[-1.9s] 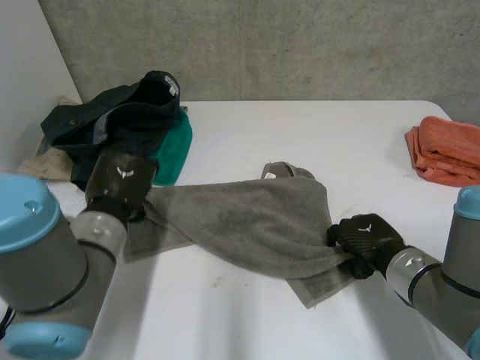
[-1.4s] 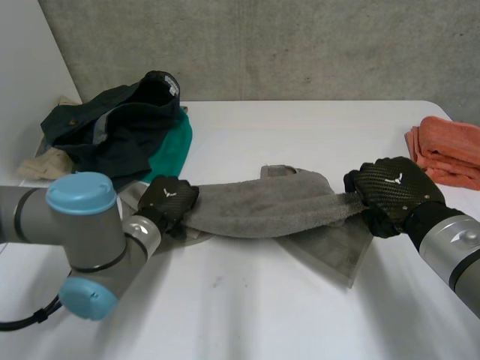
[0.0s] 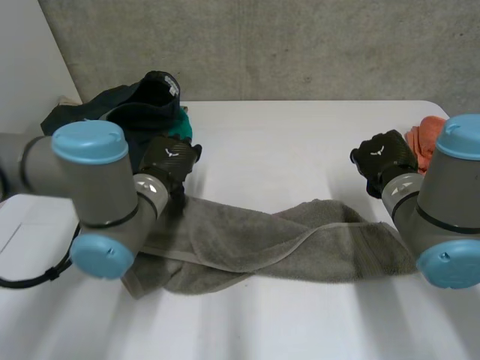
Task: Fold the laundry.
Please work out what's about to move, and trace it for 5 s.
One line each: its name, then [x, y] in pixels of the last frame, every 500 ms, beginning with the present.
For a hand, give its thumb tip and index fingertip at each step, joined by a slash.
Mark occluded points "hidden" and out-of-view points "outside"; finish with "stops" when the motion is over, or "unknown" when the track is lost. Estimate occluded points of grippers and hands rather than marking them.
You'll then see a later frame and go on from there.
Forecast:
gray towel: [259, 246] [264, 243] [269, 241] [276, 239] [280, 197] [272, 141] [271, 186] [263, 191] stops
left robot hand: [181, 204]/[198, 154] [174, 205]/[188, 164] [168, 207]/[179, 175] [157, 208]/[166, 185] [131, 143]/[140, 128] [134, 89]/[140, 75] [143, 202]/[150, 176] [129, 243]/[145, 198] [132, 254]/[147, 211] [136, 232]/[149, 200] [137, 235]/[152, 195]
right robot hand: [373, 192]/[355, 157] [382, 198]/[364, 168] [390, 203]/[373, 179] [404, 211]/[386, 190] [439, 162]/[417, 139] [422, 113]/[410, 87] [391, 216]/[372, 191] [387, 239]/[365, 213] [387, 242]/[365, 216] stops

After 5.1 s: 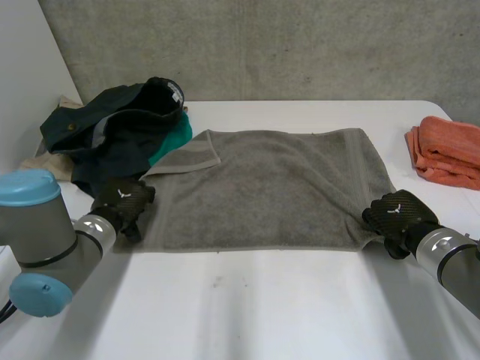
gray towel: [263, 192] [263, 192] [263, 192] [263, 192] [263, 192] [277, 204] [289, 194] [288, 116] [285, 138] [288, 232] [300, 213]
left robot hand: [137, 238]/[152, 195] [135, 259]/[152, 214] [136, 252]/[152, 210] [138, 244]/[153, 205] [139, 237]/[153, 200] [130, 253]/[145, 222] [127, 224]/[139, 198] [144, 67]/[143, 43] [152, 155]/[156, 129] [138, 276]/[149, 249] [159, 196]/[168, 169]
right robot hand: [389, 245]/[366, 218] [388, 246]/[365, 219] [388, 247]/[365, 220] [387, 248]/[365, 222] [387, 250]/[365, 223] [432, 233]/[411, 211] [466, 186]/[448, 165] [447, 61]/[436, 35] [424, 147]/[409, 121] [454, 269]/[430, 250] [437, 202]/[420, 180]

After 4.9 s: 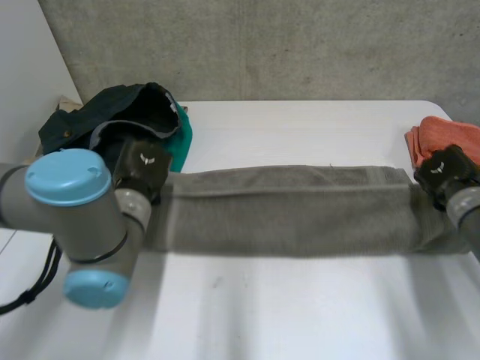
gray towel: [300, 214] [300, 209] [300, 205] [303, 206] [292, 211] [276, 211] [286, 213] [281, 214] [283, 214] [279, 218] [268, 219]
left robot hand: [158, 196]/[167, 173] [161, 193]/[170, 154] [164, 190]/[173, 136] [160, 188]/[170, 121] [159, 182]/[169, 109] [184, 189]/[199, 119] [211, 222]/[230, 157] [177, 207]/[190, 136] [203, 211]/[217, 137] [196, 204]/[210, 125] [233, 184]/[249, 107]
right robot hand: [435, 201]/[418, 179] [447, 206]/[430, 183] [458, 211]/[443, 187] [428, 191]/[412, 166] [308, 184]/[290, 156] [265, 224]/[248, 197] [353, 226]/[332, 195] [247, 238]/[203, 179] [367, 245]/[345, 196] [337, 214]/[319, 178] [312, 205]/[297, 144]

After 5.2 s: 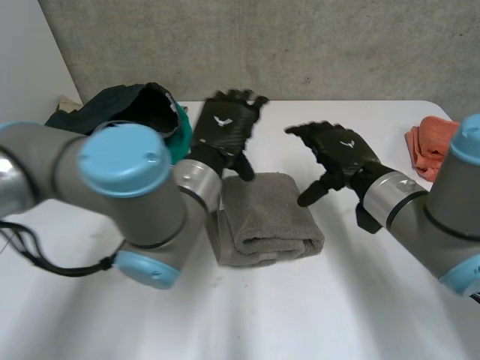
gray towel: [263, 220] [263, 221] [262, 221] [260, 219] [286, 180] [413, 72] [434, 113] [447, 137] stops
dark navy shorts: [110, 139] [110, 139] [110, 139] [110, 139] [110, 139] [110, 139] [110, 139] [110, 139] [112, 140] [120, 141] [200, 178]
left robot hand: [248, 176]/[264, 100] [239, 235]/[249, 175] [231, 216]/[252, 148] [241, 214]/[264, 138] [244, 206]/[272, 128] [267, 191]/[305, 104] [274, 203]/[316, 117] [237, 165]/[267, 83] [149, 81]/[149, 11] [124, 101]/[126, 66] [228, 173]/[241, 121]
right robot hand: [302, 201]/[288, 130] [303, 236]/[281, 180] [298, 232]/[270, 172] [272, 255]/[251, 212] [302, 200]/[283, 170] [419, 74]/[408, 47] outside outside [465, 129]/[451, 86] [392, 212]/[364, 152] [381, 233]/[354, 165]

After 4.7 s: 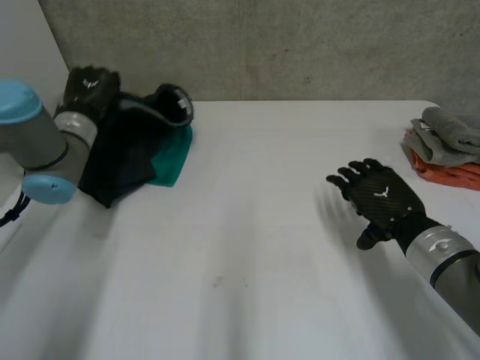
dark navy shorts: [124, 141] [251, 202] [244, 208] [249, 213] [251, 220] [245, 227] [283, 202] [306, 198] [301, 219] [307, 219] [304, 142]
left robot hand: [114, 109]/[117, 88] [305, 215]/[323, 143] [155, 160]/[166, 92] [159, 162]/[169, 122] [165, 171]/[174, 152] [162, 187]/[173, 167] [154, 178]/[165, 159] [170, 195]/[186, 162] [201, 236]/[225, 178] [219, 241]/[233, 217] [169, 84]/[182, 61]
right robot hand: [362, 245]/[329, 178] [393, 225]/[370, 155] [318, 230]/[306, 146] [336, 197]/[322, 132] [359, 177]/[344, 120] [331, 235]/[322, 191] [356, 188]/[347, 162] [389, 163]/[371, 130] [384, 210]/[351, 164] [369, 221]/[353, 193] [449, 64]/[427, 34]

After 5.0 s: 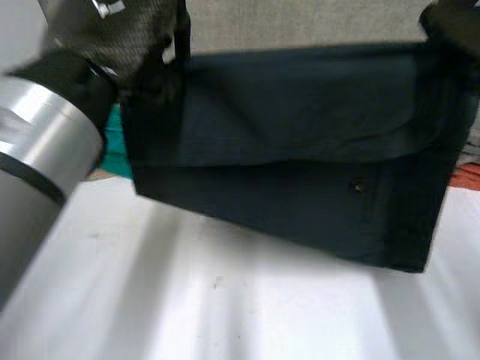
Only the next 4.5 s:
dark navy shorts: [304, 142] [309, 191] [295, 93] [291, 214] [289, 232] [292, 234] [295, 222] [291, 172] [286, 111] [278, 32]
left robot hand: [169, 84]/[182, 61] [189, 109]/[197, 90] [180, 47]/[189, 25] [197, 154]/[213, 114] [199, 208]/[219, 157] [205, 230]/[224, 193] [210, 212]/[225, 190] [176, 140]/[194, 118] [160, 80]/[177, 58] [172, 40]/[181, 17]
right robot hand: [449, 64]/[427, 34] [393, 109]/[378, 86] [409, 44]/[398, 26] [387, 150]/[364, 119] [393, 203]/[366, 151] [404, 236]/[367, 185] [408, 207]/[383, 173] [441, 124]/[418, 96] [443, 67]/[425, 40] [399, 45]/[390, 16]

